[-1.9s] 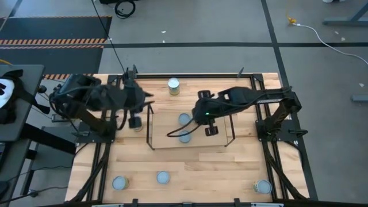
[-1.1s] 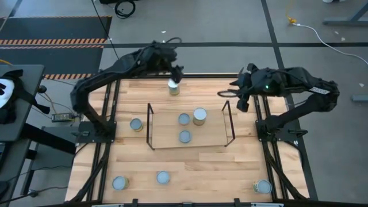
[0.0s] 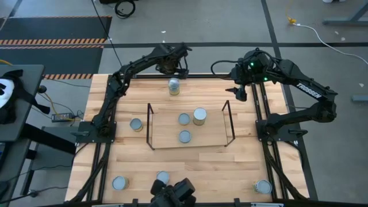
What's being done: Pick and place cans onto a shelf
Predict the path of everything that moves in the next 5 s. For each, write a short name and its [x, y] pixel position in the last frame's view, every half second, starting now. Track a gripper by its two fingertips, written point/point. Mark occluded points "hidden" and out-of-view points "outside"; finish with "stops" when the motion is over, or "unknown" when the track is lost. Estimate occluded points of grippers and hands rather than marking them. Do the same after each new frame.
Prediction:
tall can with yellow-green label: [174, 86] [174, 87] [175, 90] [175, 91] [176, 92] [180, 92] [185, 92] [191, 92] [203, 110] [205, 127] [200, 134]
robot's left gripper: [169, 74]/[180, 78] [171, 79]/[182, 82] [169, 84]/[180, 88] [170, 87]/[182, 91] [170, 87]/[181, 90] [175, 90]/[186, 93] [175, 90]/[185, 93] [182, 86]/[192, 90] [201, 100]/[204, 112] [204, 127]/[204, 141] [201, 127]/[200, 140]
robot's right gripper: [225, 91]/[226, 77] [224, 90]/[226, 76] [225, 90]/[226, 77] [227, 93]/[228, 80] [228, 90]/[230, 77] [228, 90]/[230, 76] [228, 91]/[230, 77] [229, 92]/[231, 78] [235, 105]/[235, 91] [237, 137]/[236, 124] [233, 152]/[234, 138]

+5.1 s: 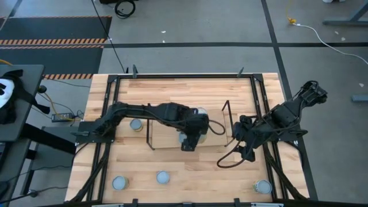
robot's left gripper: [197, 127]/[196, 140] [201, 126]/[200, 138] [200, 127]/[199, 140] [201, 125]/[201, 139] [202, 122]/[203, 136] [203, 120]/[204, 134] [199, 119]/[200, 133] [202, 122]/[202, 137] [203, 114]/[205, 129] [211, 111]/[212, 122] [203, 134]/[203, 134]
robot's right gripper: [233, 151]/[233, 137] [231, 148]/[231, 134] [230, 148]/[230, 135] [229, 150]/[229, 135] [230, 152]/[230, 136] [232, 153]/[230, 138] [220, 151]/[216, 135] [216, 152]/[213, 137] [225, 154]/[221, 138] [237, 158]/[236, 150] [238, 148]/[238, 146]

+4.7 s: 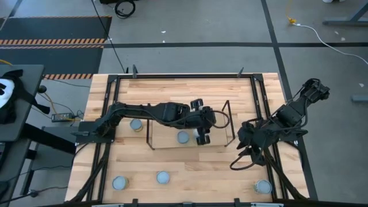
robot's left gripper: [211, 121]/[212, 127] [202, 132]/[202, 132] [199, 135]/[200, 135] [203, 135]/[203, 135] [202, 130]/[202, 130] [198, 128]/[198, 128] [202, 128]/[202, 128] [203, 130]/[204, 130] [212, 134]/[212, 134] [216, 136]/[216, 137] [199, 128]/[199, 128]
robot's right gripper: [239, 156]/[238, 150] [239, 148]/[239, 148] [240, 151]/[240, 150] [241, 156]/[241, 156] [241, 157]/[241, 157] [239, 156]/[239, 156] [233, 153]/[233, 153] [226, 160]/[226, 160] [231, 184]/[230, 183] [228, 185]/[225, 182] outside/[236, 198]

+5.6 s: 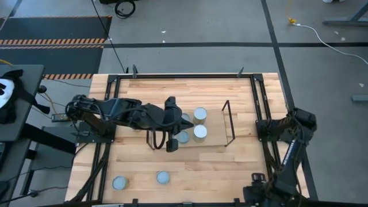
can with red and green label: hidden hidden hidden hidden hidden [250, 179] [251, 175] [242, 174] [227, 161] hidden hidden
robot's left gripper: [193, 125]/[193, 125] [193, 119]/[193, 119] [193, 119]/[193, 120] [193, 119]/[193, 120] [196, 118]/[197, 118] [204, 103]/[204, 103] [205, 105]/[205, 105] [204, 109]/[204, 110] [199, 115]/[199, 116] [195, 121]/[195, 121] [186, 102]/[186, 102]
robot's right gripper: outside/[255, 195] [267, 198]/[262, 180] [267, 198]/[262, 180] [268, 197]/[263, 180] [268, 195]/[264, 181] [256, 186]/[255, 172] [257, 182]/[257, 169] [249, 181]/[249, 167] [230, 160]/[232, 147] [221, 127]/[224, 115] [222, 123]/[223, 112]

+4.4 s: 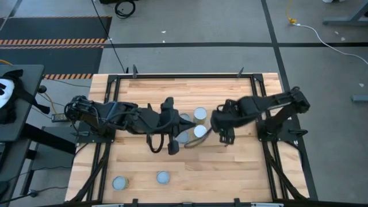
robot's left gripper: [195, 124]/[195, 124] [189, 105]/[189, 105] [173, 88]/[173, 89] [159, 88]/[159, 88] [151, 94]/[151, 95] [157, 114]/[157, 114] [170, 134]/[170, 135] [181, 135]/[183, 146] [135, 166]/[136, 175] [111, 175]/[111, 181] [106, 183]/[106, 183]
robot's right gripper: [222, 132]/[224, 119] [223, 122]/[224, 110] [218, 123]/[219, 112] [218, 124]/[219, 111] [215, 121]/[216, 108] [210, 126]/[212, 112] [212, 175]/[212, 158] outside/[213, 189] outside/[214, 204] outside/[208, 197] [192, 202]/[200, 187]

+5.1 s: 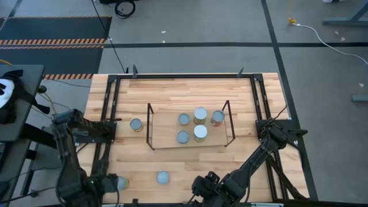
can with green and yellow label: [121, 183] [121, 183] [138, 186] [155, 188] [171, 191] hidden hidden hidden hidden hidden hidden
robot's left gripper: [105, 185]/[105, 185] [106, 186]/[106, 186] [111, 184]/[111, 184] [148, 188]/[148, 188] [165, 181]/[165, 181] [139, 160]/[139, 160] [137, 148]/[137, 148] [143, 138]/[143, 138] [144, 139]/[144, 139] [144, 141]/[144, 141] [146, 142]/[146, 142]
robot's right gripper: [192, 203]/[199, 188] outside/[198, 195] outside/[199, 196] [187, 205]/[193, 190] [180, 202]/[182, 184] [167, 201]/[167, 183] [170, 201]/[166, 184] [178, 202]/[169, 187] [172, 198]/[163, 183] [176, 199]/[167, 184] [173, 200]/[166, 186]

